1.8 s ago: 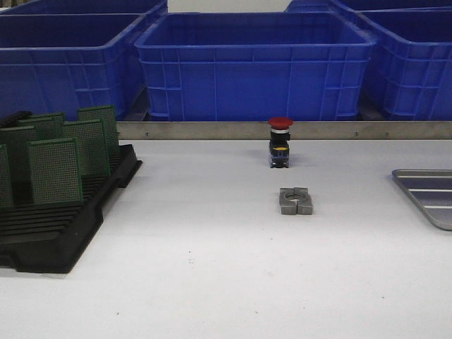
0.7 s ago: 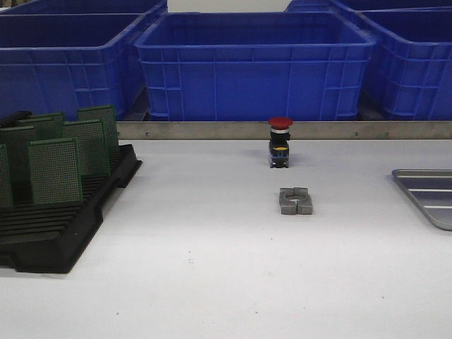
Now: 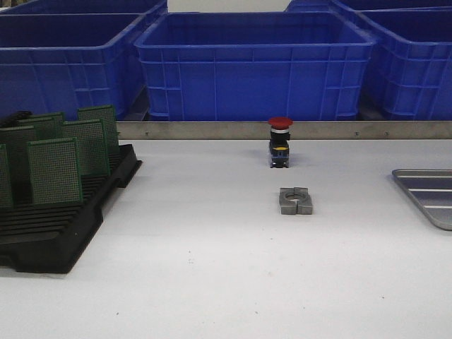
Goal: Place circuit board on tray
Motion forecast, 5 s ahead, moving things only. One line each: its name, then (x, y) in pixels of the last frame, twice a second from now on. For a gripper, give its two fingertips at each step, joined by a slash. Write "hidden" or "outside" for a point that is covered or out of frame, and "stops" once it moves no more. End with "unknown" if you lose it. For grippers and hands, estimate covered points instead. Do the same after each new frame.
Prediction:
green perforated circuit board: (55, 173) (55, 173) (55, 173) (55, 173) (54, 174) (53, 174) (114, 88) (192, 3) (267, 11) stops
left gripper: outside outside outside (28, 141)/(46, 109) (33, 156)/(44, 136) (38, 171)/(43, 163) outside outside (238, 8)/(240, 6) stops

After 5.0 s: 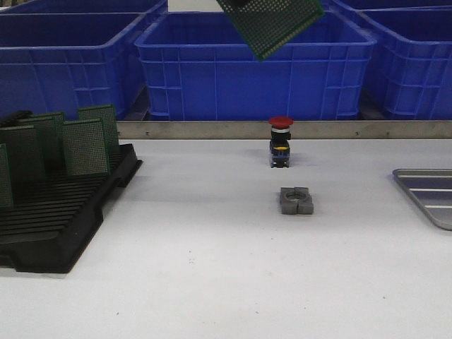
green perforated circuit board: (269, 8) (269, 8) (269, 8) (269, 8) (269, 8) (268, 7) (380, 13) (443, 107) (450, 157) (444, 176) (440, 186)
left gripper: (240, 5)/(242, 3) (240, 5)/(242, 3) (240, 5)/(242, 3) (240, 5)/(242, 3) (240, 5)/(242, 3) (241, 6)/(239, 3) (243, 6)/(234, 6) stops
right gripper: outside outside outside (311, 6)/(318, 14) (279, 21)/(287, 29) (268, 23)/(274, 27) (385, 33)/(389, 35) outside outside (450, 167)/(451, 170) (447, 155)/(450, 160)

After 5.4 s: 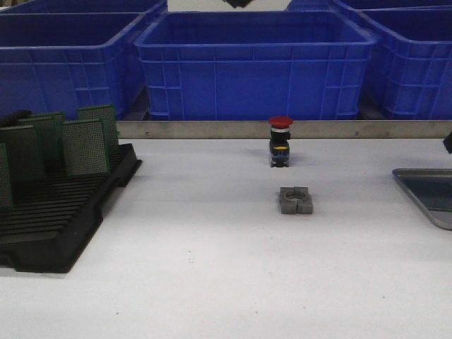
green perforated circuit board: (85, 148) (85, 148) (85, 148) (85, 148) (83, 149) (121, 115) (187, 58) (252, 0) (282, 23) stops
left gripper: (243, 6)/(233, 6) (126, 26)/(134, 4) (67, 85)/(80, 58) (70, 135)/(82, 107) (77, 148)/(82, 135) outside outside outside (279, 17)/(280, 13) stops
right gripper: (445, 143)/(449, 150) (446, 136)/(450, 144) (446, 136)/(450, 144) (446, 136)/(450, 144) (446, 136)/(450, 144) (446, 136)/(450, 144) (446, 136)/(450, 144) (446, 136)/(450, 144) (418, 100)/(437, 122) (365, 32)/(375, 48) (337, 10)/(343, 22)

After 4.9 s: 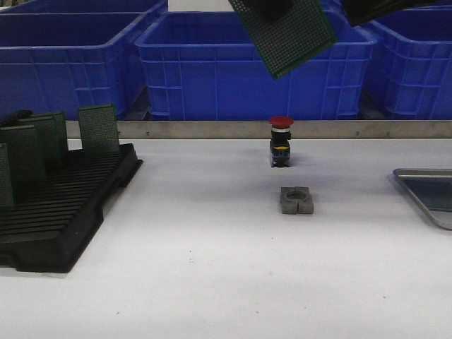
green perforated circuit board: (282, 23) (282, 23) (282, 23) (294, 32) (381, 49) (443, 109) (448, 159) (445, 177) (441, 192) (439, 198) (439, 198)
left gripper: (279, 17)/(280, 13) (279, 17)/(280, 13) (279, 17)/(280, 14) (285, 20)/(272, 17) (290, 21)/(267, 19) (290, 21)/(267, 19) (290, 21)/(267, 19) (289, 21)/(267, 19) (289, 21)/(266, 19) outside outside
right gripper: (346, 8)/(352, 20) (309, 22)/(317, 34) (297, 33)/(304, 41) (309, 45)/(314, 51) (393, 58)/(398, 63) outside outside outside (444, 141)/(449, 150) (426, 87)/(431, 95) outside

